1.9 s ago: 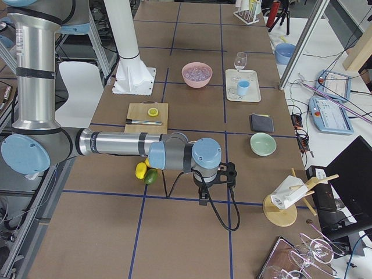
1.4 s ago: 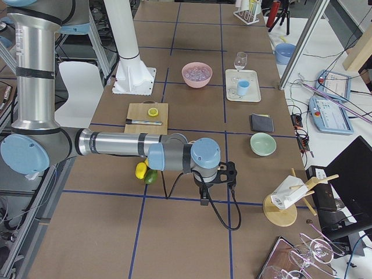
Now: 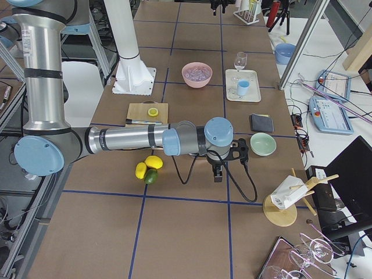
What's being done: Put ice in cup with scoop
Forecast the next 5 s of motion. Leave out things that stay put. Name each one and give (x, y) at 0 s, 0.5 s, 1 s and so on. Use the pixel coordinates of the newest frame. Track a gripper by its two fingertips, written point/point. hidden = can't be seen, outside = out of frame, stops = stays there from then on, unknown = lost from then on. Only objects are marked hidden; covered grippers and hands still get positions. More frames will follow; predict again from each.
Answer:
metal scoop: hidden hidden (196, 149) (196, 149) (196, 149) (196, 149) (197, 149) (197, 148) (200, 144) (207, 130) (214, 117)
robot's left gripper: (224, 12)/(216, 15) (216, 29)/(205, 29) (209, 46)/(198, 45) (207, 52)/(195, 51) stops
robot's right gripper: (214, 158)/(216, 179) (217, 134)/(217, 152) (212, 122)/(211, 139) (199, 126)/(197, 142) (187, 134)/(184, 148) (183, 140)/(180, 153) (181, 142)/(179, 153) (180, 146)/(179, 151) (183, 140)/(182, 143) (195, 118)/(195, 122) (201, 113)/(202, 116)

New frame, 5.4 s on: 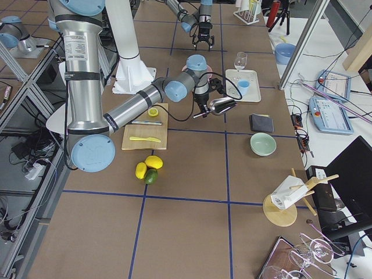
metal scoop: (220, 107) (218, 102) (217, 96) (211, 92) (205, 88) (201, 85) (197, 81) (198, 74) (198, 73) stops
robot's left gripper: (208, 53)/(196, 52) (208, 54)/(196, 53) (207, 55)/(196, 55) (205, 59)/(193, 59) (202, 64)/(190, 63) (202, 66)/(190, 65) stops
robot's right gripper: (203, 114)/(204, 117) (207, 110)/(210, 112) (207, 104)/(210, 105) (202, 97)/(206, 98) (195, 91)/(198, 91) (191, 88)/(195, 88) (192, 86)/(195, 86) (194, 79)/(198, 79) (196, 73)/(199, 74) (195, 72)/(199, 72) (198, 70)/(201, 70)

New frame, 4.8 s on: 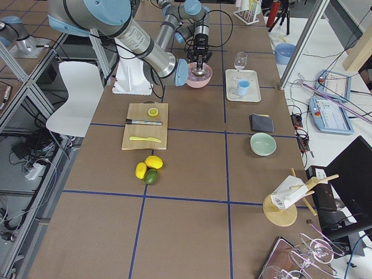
metal scoop: (199, 71) (198, 71) (197, 72) (196, 73) (196, 73) (196, 74) (196, 75) (197, 77) (197, 79) (198, 80) (200, 77)
robot's right gripper: (197, 70)/(201, 70) (198, 70)/(202, 70) (196, 70)/(200, 70) (195, 70)/(199, 71) (195, 72)/(199, 72) (196, 76)/(199, 76) (196, 80)/(199, 80) (195, 87)/(198, 86) (196, 90)/(199, 90) stops

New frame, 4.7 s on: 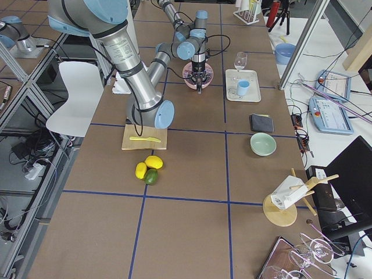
metal scoop: (199, 80) (200, 75) (202, 71) (208, 69) (218, 68) (228, 67) (235, 69) (238, 75) (241, 80) (238, 78) (236, 78)
robot's left gripper: (204, 65)/(192, 65) (205, 65)/(193, 64) (205, 65)/(193, 64) (205, 65)/(193, 64) (210, 59)/(199, 59) (224, 41)/(213, 44) (231, 22)/(222, 26) (231, 6)/(224, 11) (231, 3)/(224, 8) (232, 0)/(225, 6) outside/(226, 5)
robot's right gripper: (197, 90)/(201, 90) (198, 88)/(201, 88) (199, 84)/(202, 84) (200, 78)/(204, 78) (206, 75)/(210, 76) (218, 78)/(221, 79) (224, 83)/(227, 84) (224, 88)/(227, 89) (227, 86)/(229, 88) (225, 81)/(227, 83) (223, 79)/(225, 81)

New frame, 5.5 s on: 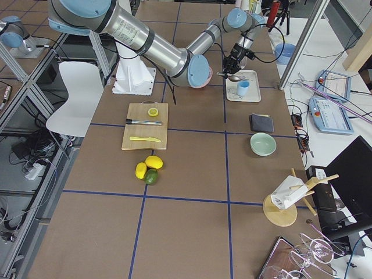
metal scoop: (234, 77) (234, 77) (233, 77) (233, 76) (233, 80) (234, 84) (233, 90) (226, 110) (219, 129) (210, 135) (202, 142)
robot's right gripper: (222, 77)/(224, 79) (221, 76)/(223, 78) (220, 76)/(222, 77) (221, 75)/(222, 77) (220, 75)/(222, 76) (218, 79)/(220, 81) (219, 90)/(221, 92) (210, 110)/(212, 112) (199, 131)/(200, 133) (188, 140)/(188, 143) (179, 144)/(179, 147)

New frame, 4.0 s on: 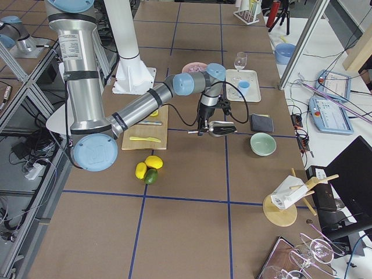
metal scoop: (219, 129) (210, 135) (202, 142) (195, 147) (196, 149) (196, 149) (196, 149) (196, 149) (196, 149) hidden hidden
robot's left gripper: outside/(226, 4) outside/(226, 4) outside/(226, 4) outside/(226, 4) outside/(226, 4) outside/(226, 4) (228, 0)/(223, 6) outside/(217, 3) outside outside outside
robot's right gripper: (199, 131)/(200, 133) (187, 140)/(187, 143) (179, 144)/(178, 147) (177, 146)/(177, 149) (177, 146)/(177, 151) (181, 138)/(182, 151) (204, 134)/(205, 148) (216, 135)/(219, 150) (216, 145)/(220, 162) (215, 157)/(218, 176) (211, 171)/(211, 191)

